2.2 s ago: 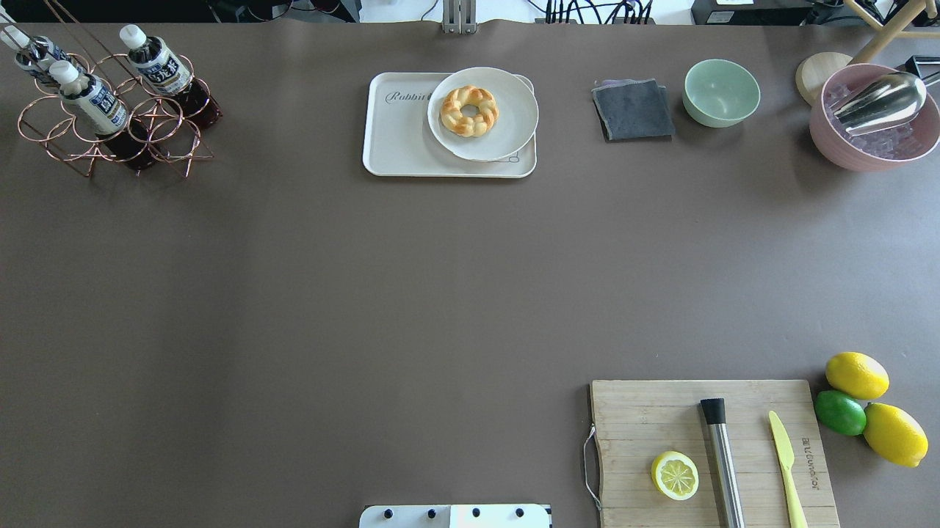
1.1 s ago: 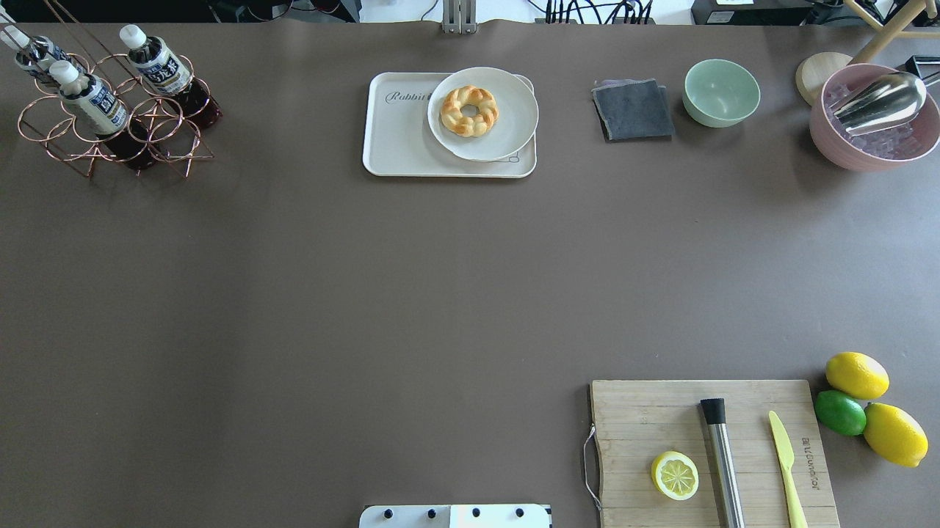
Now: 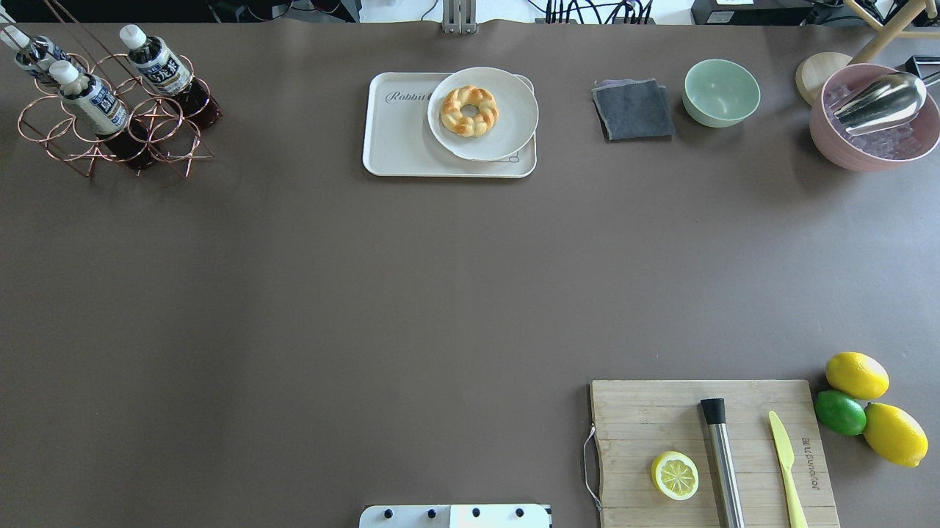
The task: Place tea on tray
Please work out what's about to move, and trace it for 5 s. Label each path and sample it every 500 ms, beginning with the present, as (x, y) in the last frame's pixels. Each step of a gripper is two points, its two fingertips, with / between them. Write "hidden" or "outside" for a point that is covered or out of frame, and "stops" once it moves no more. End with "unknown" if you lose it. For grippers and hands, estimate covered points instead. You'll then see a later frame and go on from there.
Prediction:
left gripper: outside outside outside outside outside outside outside (26, 129)/(26, 117) (66, 108)/(69, 93) (91, 97)/(97, 80) (96, 97)/(104, 78)

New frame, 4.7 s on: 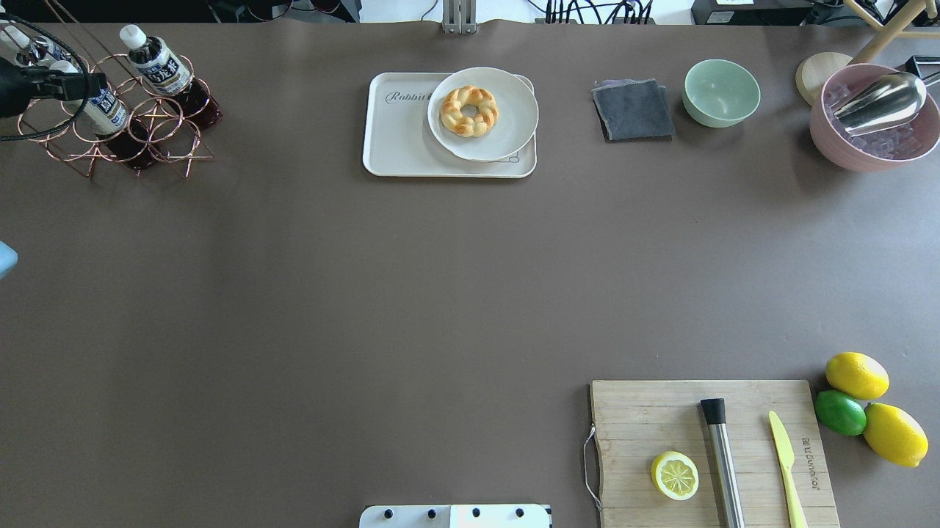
tea bottle with white cap: (106, 117) (106, 117) (106, 117) (106, 117) (105, 117) (105, 116) (96, 110) (79, 97) (63, 84) (52, 68) (44, 50)
left gripper: (97, 95)/(104, 78) (96, 98)/(103, 79) (90, 98)/(97, 78) (83, 98)/(93, 78) (80, 97)/(90, 77) (77, 95)/(87, 75) (63, 86)/(74, 67) (38, 70)/(50, 51) (13, 53)/(27, 34) outside outside

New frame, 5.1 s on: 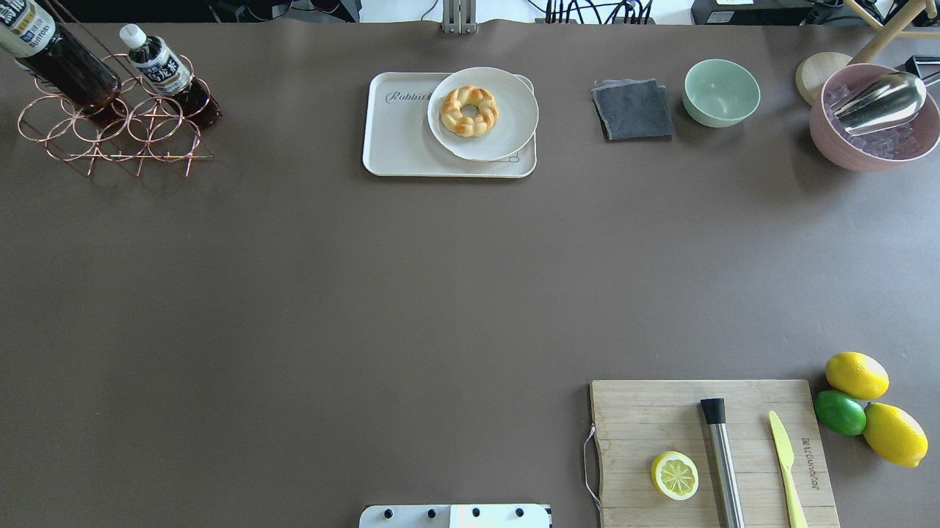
tea bottle with white cap: (43, 45) (234, 108) (400, 209) (439, 263) (446, 271) stops
left gripper: outside (196, 87)/(211, 64) (385, 207)/(405, 180) (438, 272)/(455, 243) (449, 281)/(464, 251) (450, 284)/(466, 254) (450, 290)/(470, 258) (454, 287)/(474, 256) (358, 238)/(378, 212) (133, 163)/(144, 148) outside

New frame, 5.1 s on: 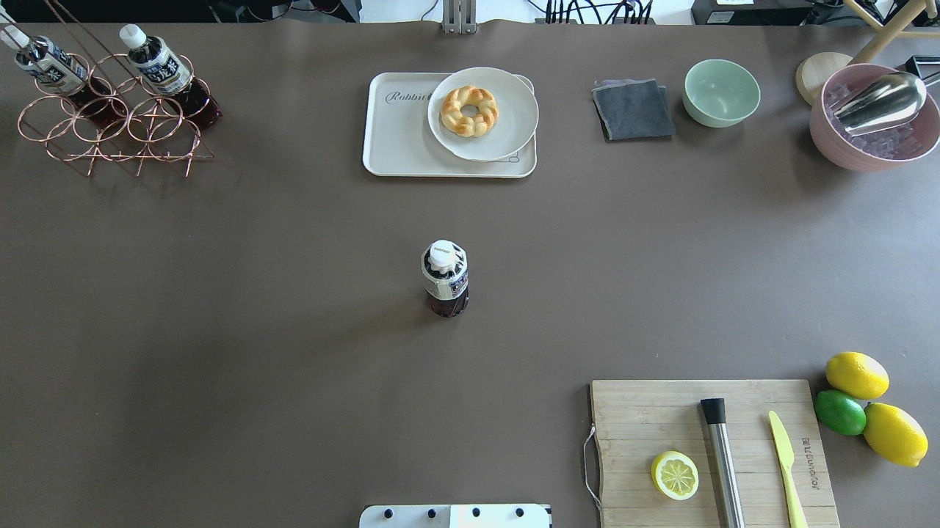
right gripper: outside outside outside outside outside (833, 144)/(830, 133) (683, 155)/(678, 144) (519, 208)/(513, 191) (440, 290)/(433, 260) (427, 319)/(417, 283) (425, 316)/(415, 276)

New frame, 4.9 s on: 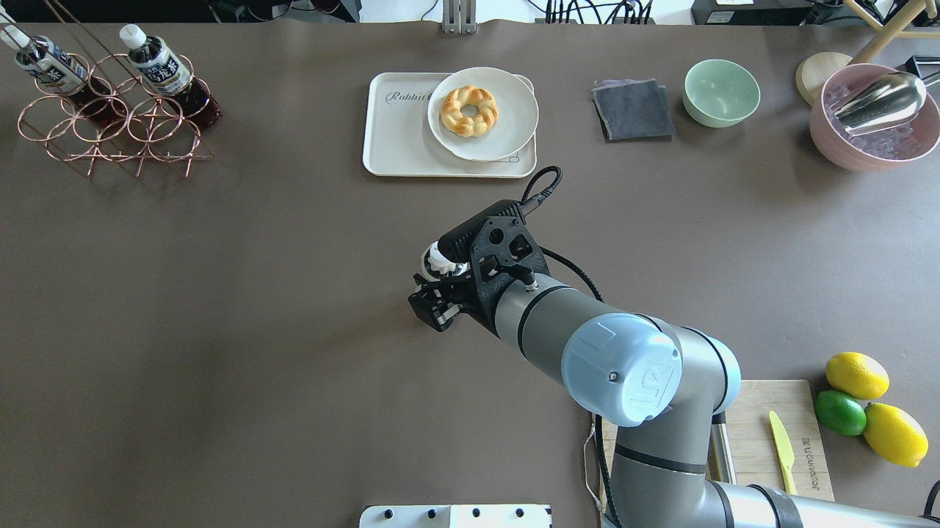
tea bottle with white cap: (446, 279) (446, 279) (446, 279) (444, 277) (433, 236) (401, 153) (374, 93) (385, 84) (391, 87) (394, 91) (395, 94)
right gripper: (427, 318)/(417, 279) (423, 311)/(412, 270) (428, 306)/(418, 263) (429, 295)/(422, 258) (418, 249)/(415, 208) (373, 149)/(379, 114) (343, 76)/(368, 52) (360, 68)/(385, 46) (366, 71)/(392, 50) stops

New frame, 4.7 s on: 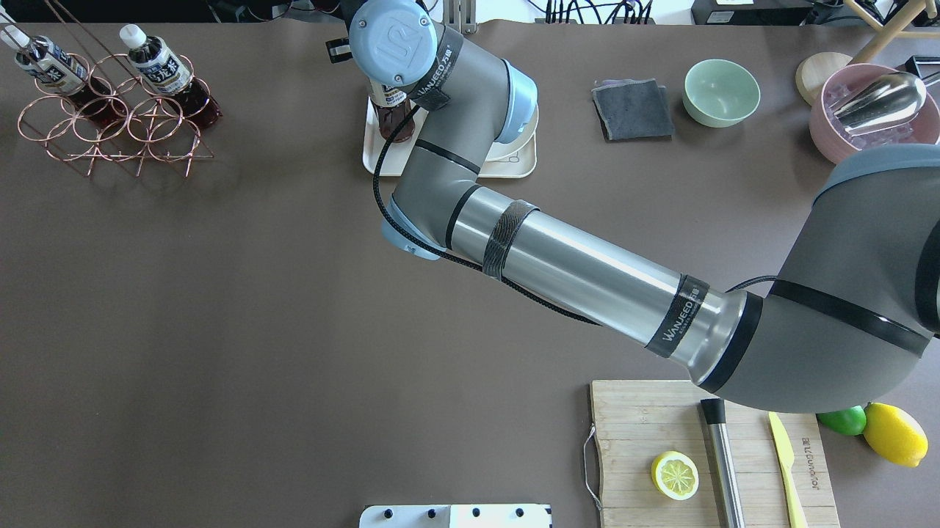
right gripper: (369, 76)/(397, 56) (357, 71)/(394, 49) (334, 41)/(350, 25) (480, 72)/(482, 53) (690, 107)/(688, 87) outside outside outside outside outside outside

